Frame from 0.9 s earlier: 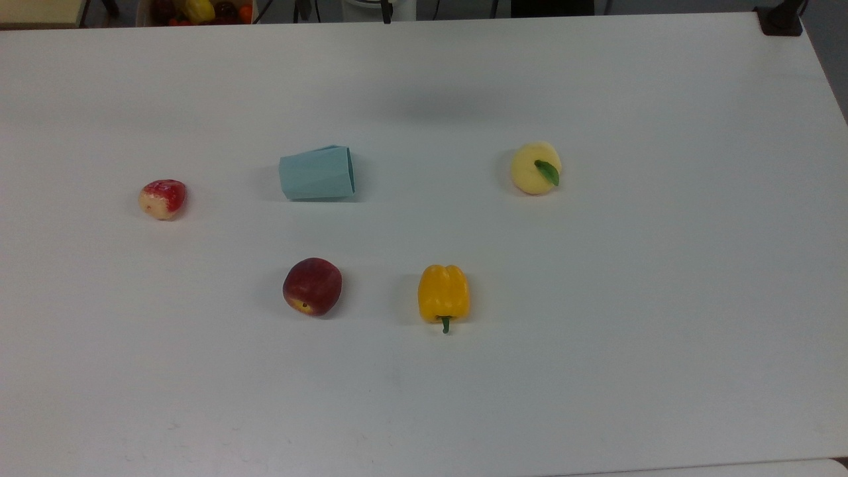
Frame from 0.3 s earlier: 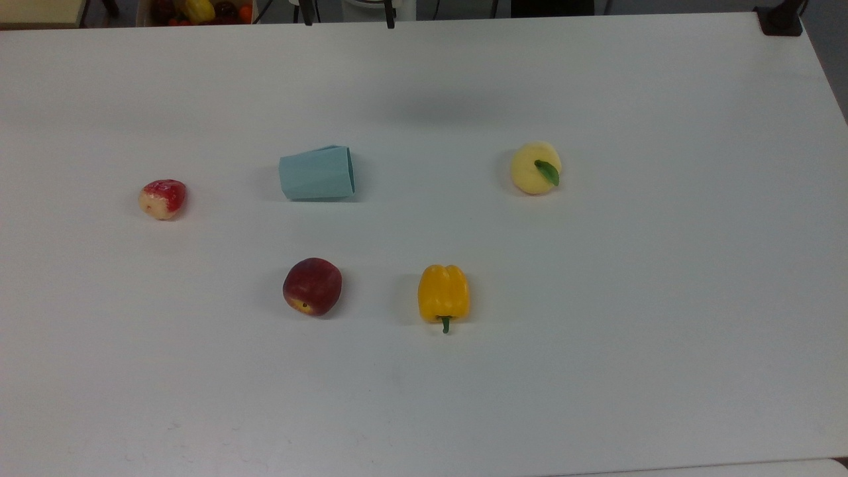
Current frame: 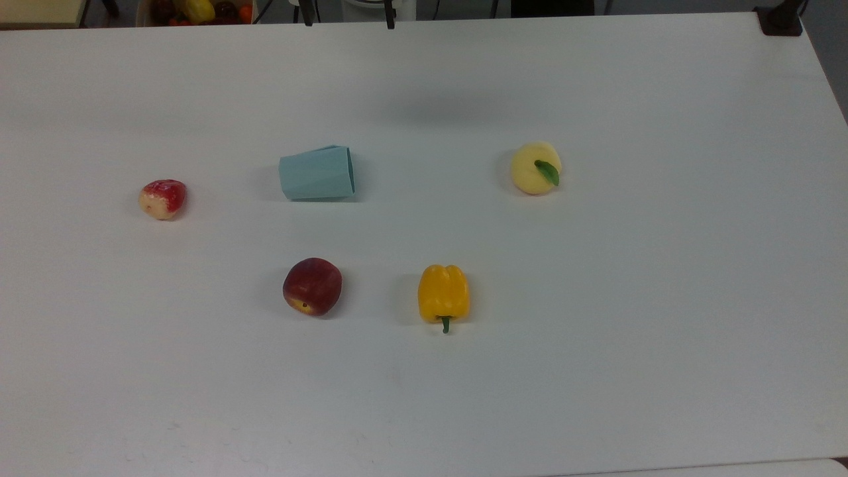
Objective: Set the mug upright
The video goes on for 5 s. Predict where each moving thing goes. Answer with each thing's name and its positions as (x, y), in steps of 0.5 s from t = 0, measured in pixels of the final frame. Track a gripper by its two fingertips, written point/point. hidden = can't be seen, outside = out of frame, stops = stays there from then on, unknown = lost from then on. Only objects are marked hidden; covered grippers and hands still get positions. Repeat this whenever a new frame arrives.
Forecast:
light blue hexagonal mug: (317, 174) (317, 174) (317, 174) (317, 174) (317, 174) (317, 174) (317, 174) (315, 175) (328, 166) (359, 124) (361, 125)
gripper: (315, 24)/(386, 26) (306, 29)/(379, 26) (292, 54)/(362, 49) (316, 80)/(382, 85) (338, 133)/(394, 149) (327, 161)/(377, 181) (305, 165)/(347, 182) (308, 170)/(323, 177) (313, 163)/(317, 165) (338, 130)/(342, 130) (347, 139)/(351, 137)

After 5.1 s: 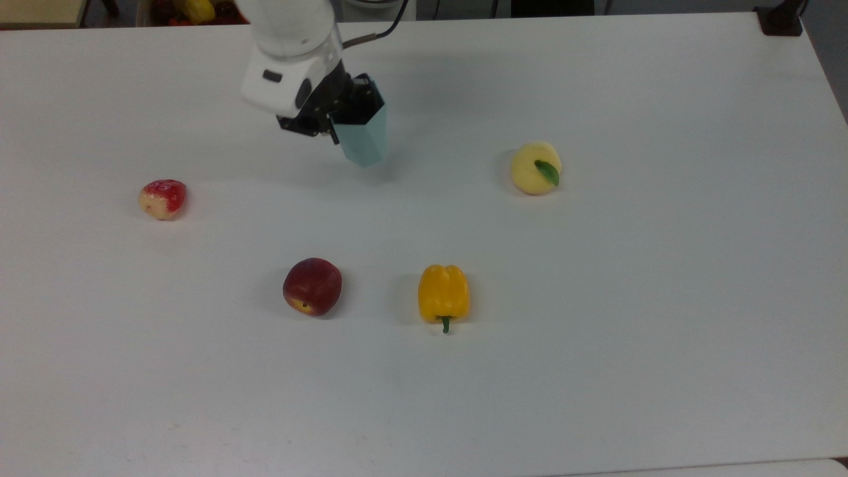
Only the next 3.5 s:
light blue hexagonal mug: (360, 127) (353, 175) (363, 190) stops
gripper: (344, 144)/(348, 142) (333, 201)/(337, 199) (347, 217)/(351, 215) (339, 225)/(369, 207) (311, 183)/(371, 158) (315, 33)/(388, 26) outside (324, 3)/outside

